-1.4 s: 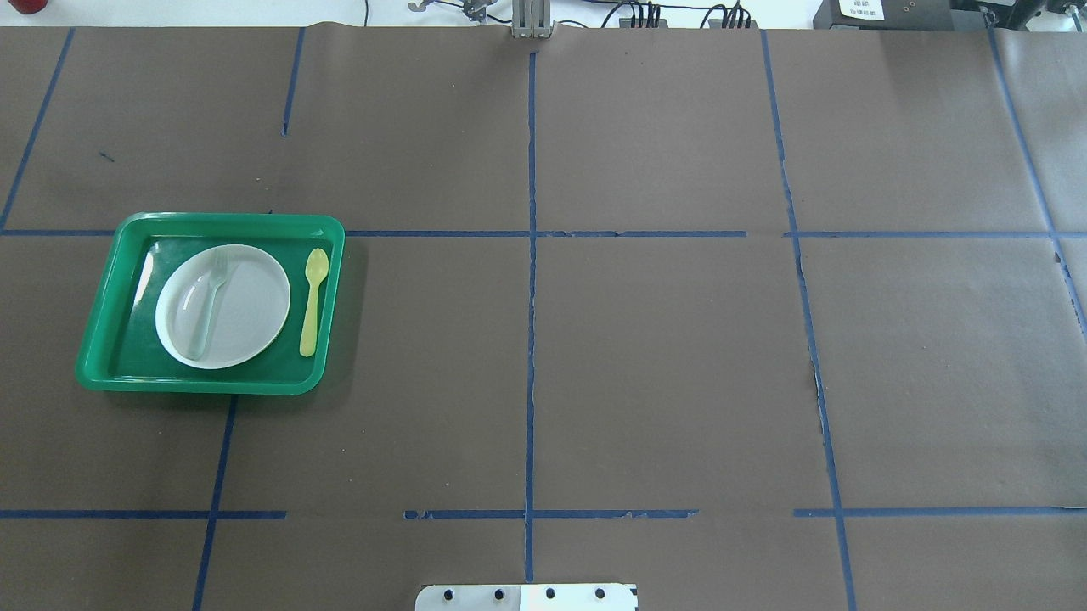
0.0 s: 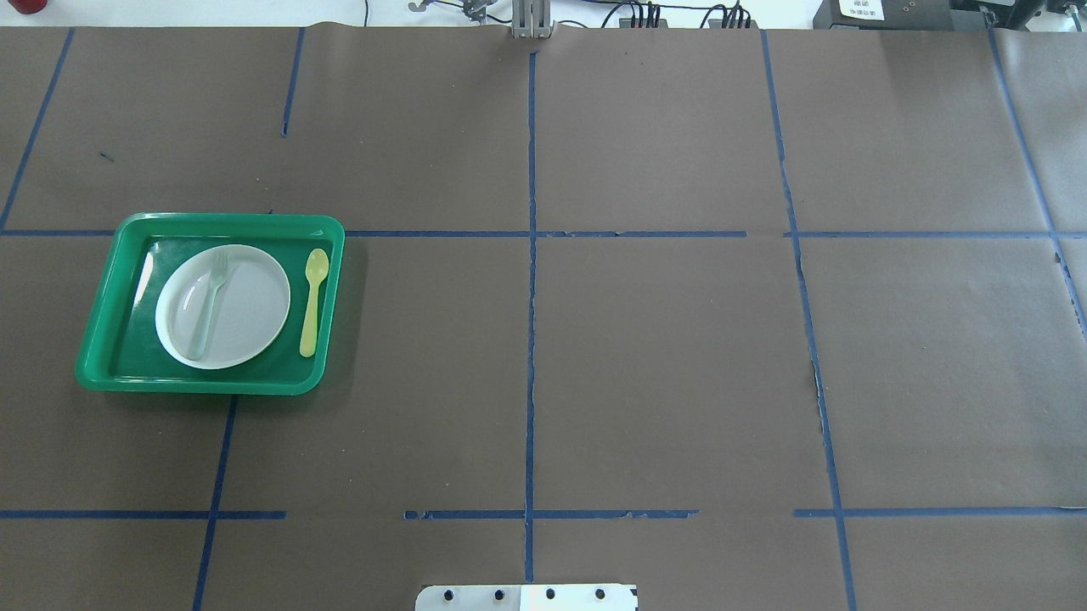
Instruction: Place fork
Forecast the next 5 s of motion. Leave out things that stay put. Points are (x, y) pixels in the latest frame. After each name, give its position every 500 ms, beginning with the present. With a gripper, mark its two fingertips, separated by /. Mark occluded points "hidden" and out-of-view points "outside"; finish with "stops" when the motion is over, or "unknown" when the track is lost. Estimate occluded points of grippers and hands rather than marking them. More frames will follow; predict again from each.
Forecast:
pale green plastic fork: (211, 305) (211, 305) (211, 305) (211, 305) (211, 305) (210, 305) (201, 303) (154, 282) (129, 272) (133, 277) (138, 283)
robot's left gripper: outside (35, 248)/(96, 259) (165, 277)/(216, 288) (181, 284)/(225, 294) (185, 291)/(223, 299) (191, 299)/(222, 306) (203, 302)/(213, 304) (145, 260)/(156, 261) (123, 272)/(134, 272) (127, 275)/(138, 275) (117, 271)/(153, 274)

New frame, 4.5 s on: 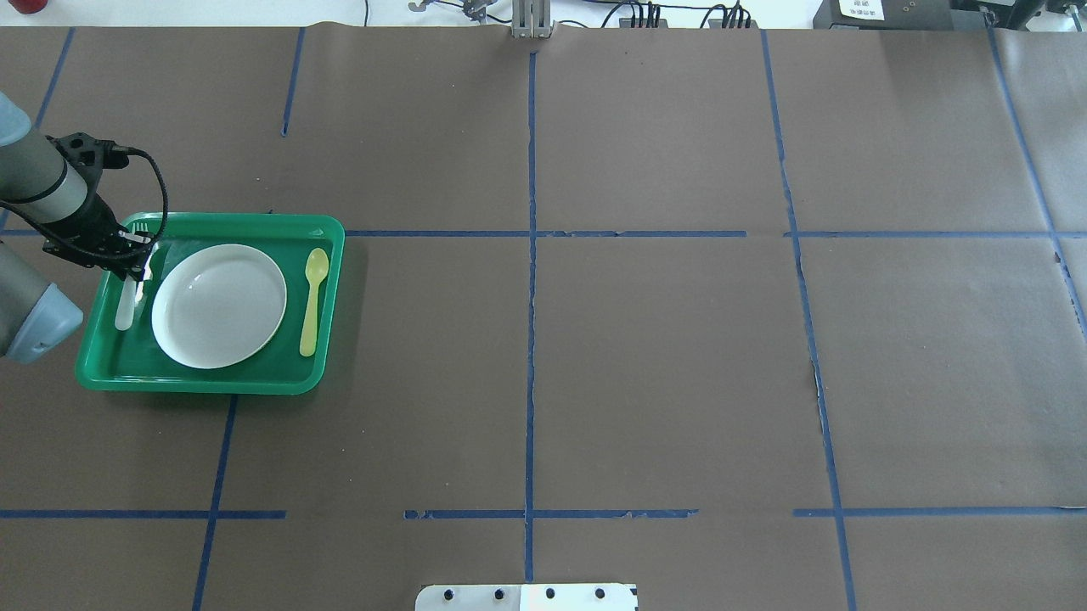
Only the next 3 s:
robot's left gripper: (127, 275)/(138, 275) (117, 272)/(153, 274) (8, 185)/(80, 193) outside outside outside outside

